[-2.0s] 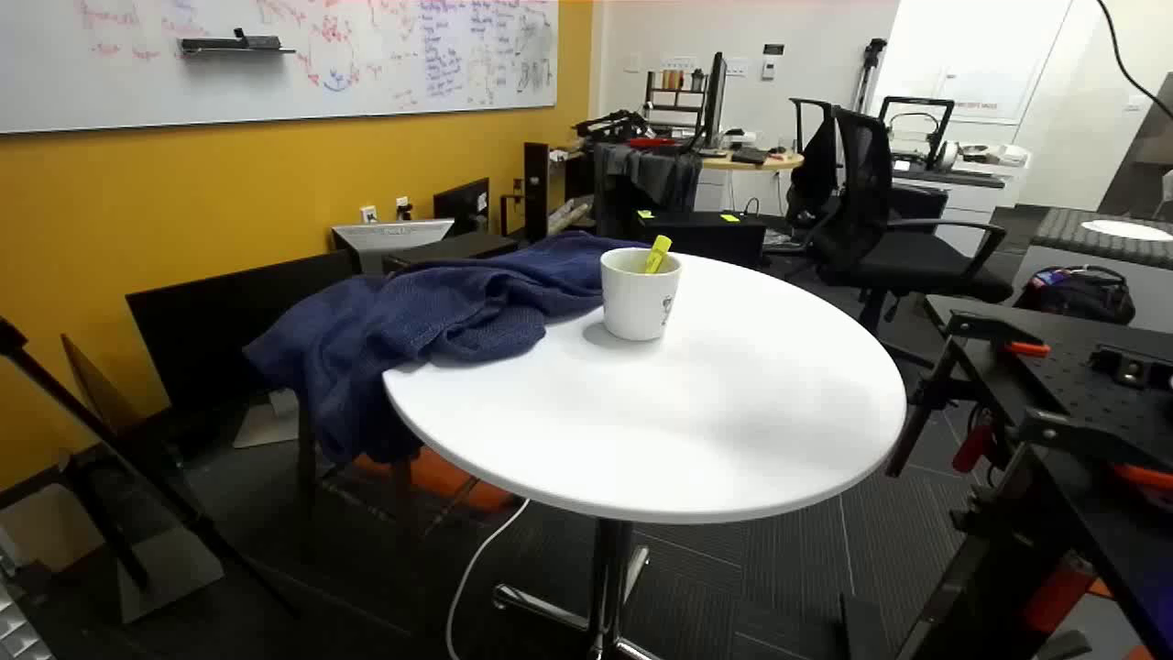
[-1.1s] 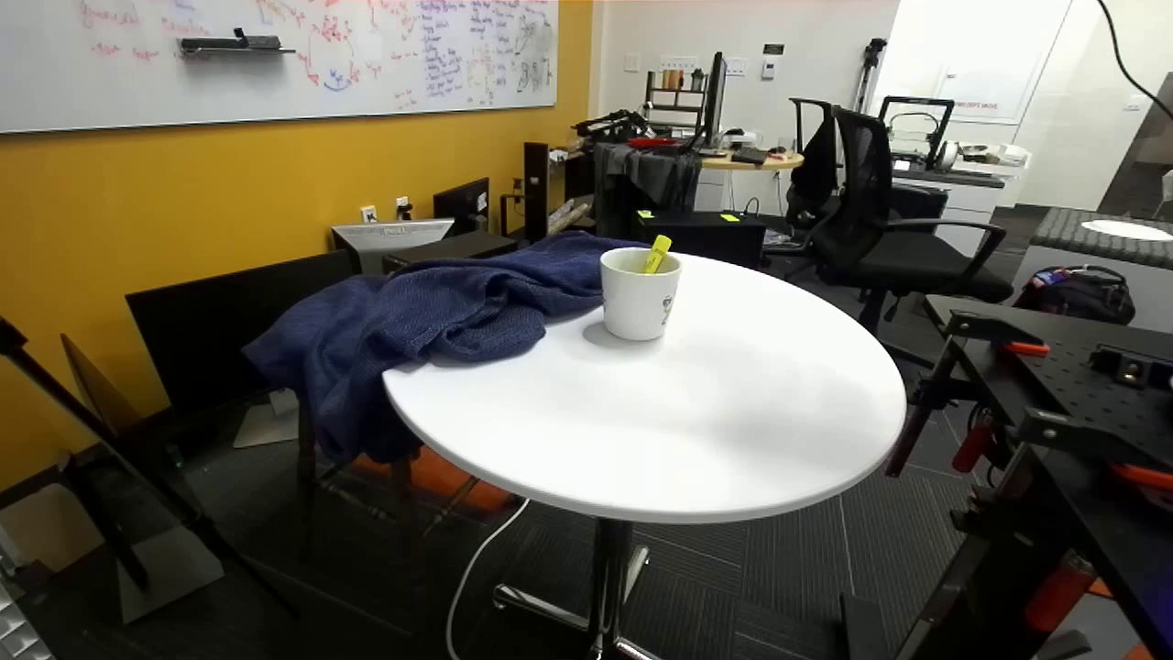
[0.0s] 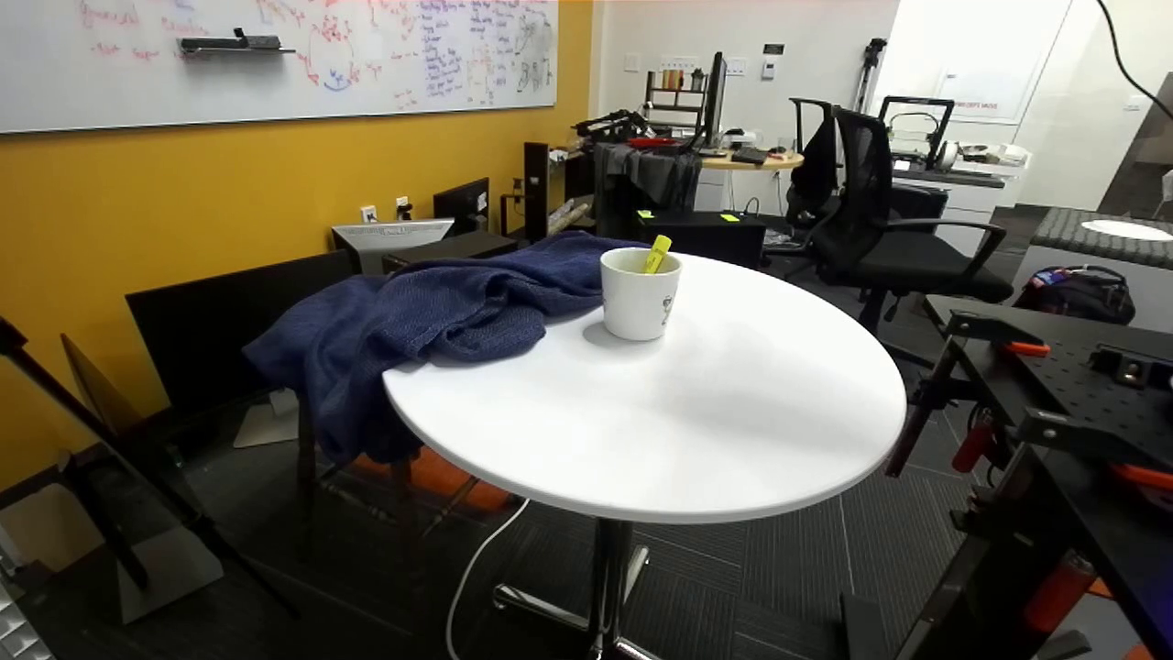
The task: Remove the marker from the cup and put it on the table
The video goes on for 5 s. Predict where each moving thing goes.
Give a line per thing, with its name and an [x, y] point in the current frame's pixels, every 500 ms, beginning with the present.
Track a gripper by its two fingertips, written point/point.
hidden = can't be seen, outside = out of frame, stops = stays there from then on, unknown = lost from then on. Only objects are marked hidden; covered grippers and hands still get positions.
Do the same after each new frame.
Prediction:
gripper: outside outside outside outside outside/[806, 8] [707, 35]/[775, 57] [685, 84]/[753, 104] [655, 123]/[718, 146] [645, 163]/[696, 181] [627, 180]/[679, 200] [630, 207]/[680, 225]

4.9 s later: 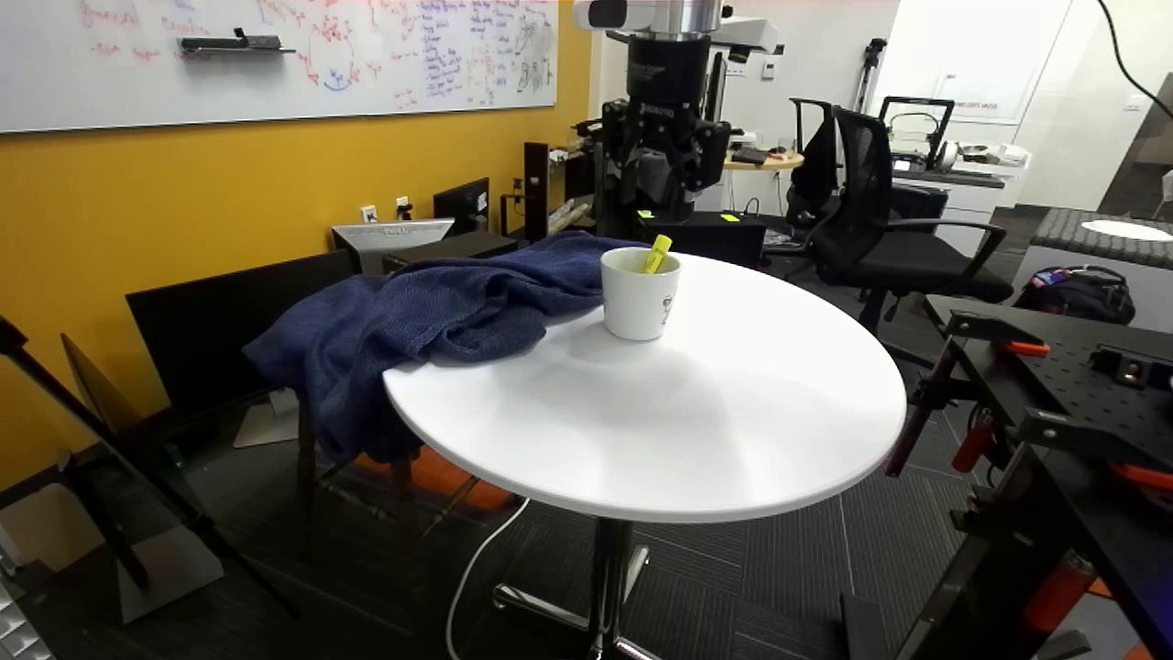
yellow marker: [645, 280] [645, 280] [645, 280] [645, 280] [642, 280] [639, 278] [635, 266] [643, 225] [666, 186] [697, 178] [724, 177]
gripper: [628, 201]/[679, 220] [635, 216]/[682, 232] [634, 228]/[680, 242] [633, 238]/[675, 251] [644, 247]/[667, 254] [647, 248]/[660, 252] [642, 237]/[656, 242] [653, 191]/[667, 195] [679, 149]/[692, 154] [723, 134]/[733, 139] [755, 148]/[761, 154]

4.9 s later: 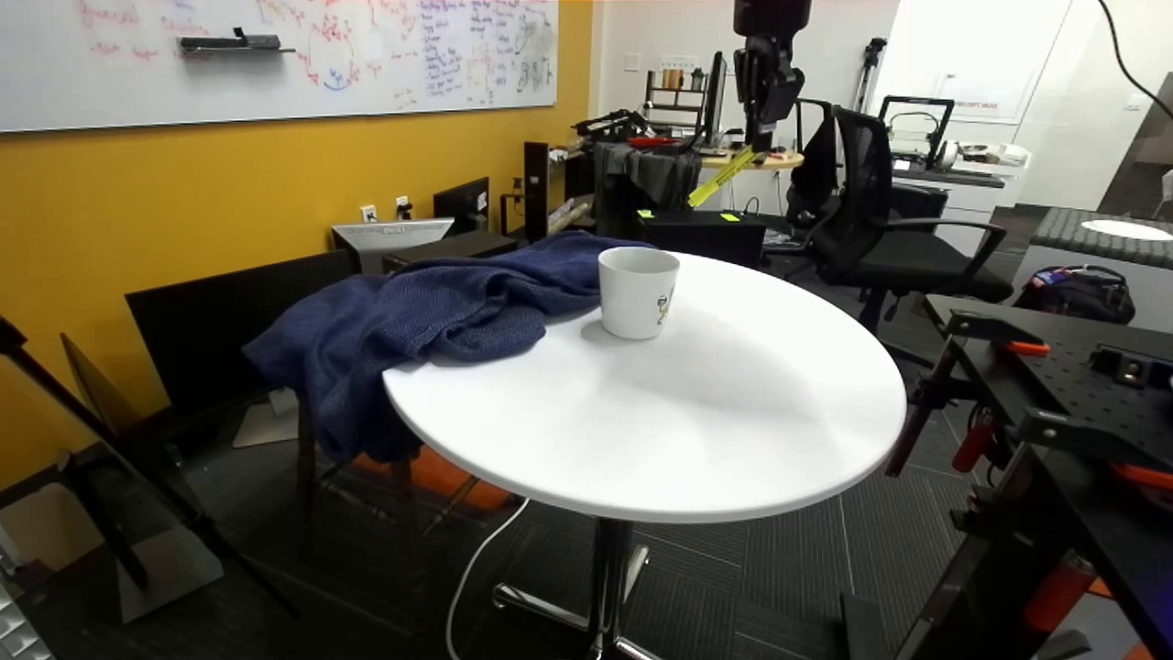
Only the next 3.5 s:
yellow marker: [724, 176] [727, 182] [713, 197] [710, 216] [724, 237] [739, 254] [733, 302] [725, 309]
gripper: [752, 145]/[759, 151] [761, 158]/[762, 165] [744, 178]/[741, 186] [734, 205]/[729, 213] [748, 231]/[743, 238] [767, 246]/[761, 254] [777, 235]/[758, 262] [780, 225]/[754, 261]

